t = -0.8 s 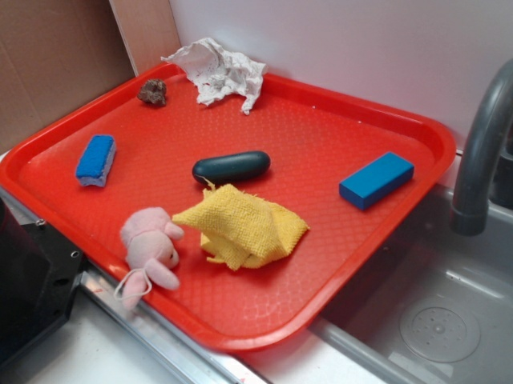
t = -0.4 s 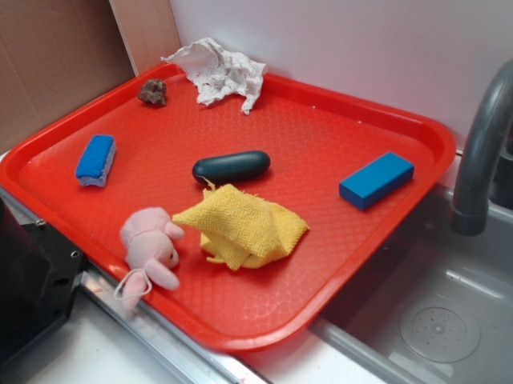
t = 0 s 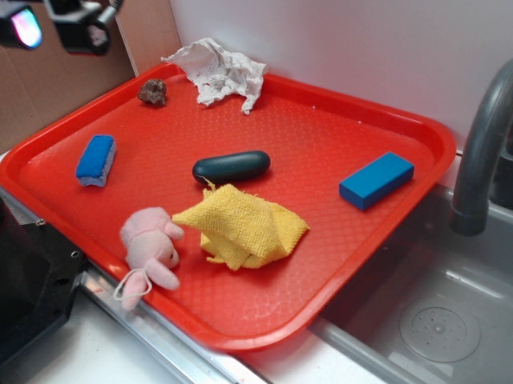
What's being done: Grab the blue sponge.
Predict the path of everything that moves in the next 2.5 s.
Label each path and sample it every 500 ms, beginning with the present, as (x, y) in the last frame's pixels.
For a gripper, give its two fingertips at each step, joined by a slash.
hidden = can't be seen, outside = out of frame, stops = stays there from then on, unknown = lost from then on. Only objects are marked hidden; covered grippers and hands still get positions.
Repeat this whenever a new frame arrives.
blue sponge: (96, 160) (96, 160) (98, 160) (96, 148) (65, 91) (92, 6)
robot's right gripper: (33, 48)/(90, 52) (61, 121)/(121, 102) (64, 153)/(119, 143) (96, 167)/(137, 164) (73, 101)/(109, 100) (134, 21)/(167, 30)

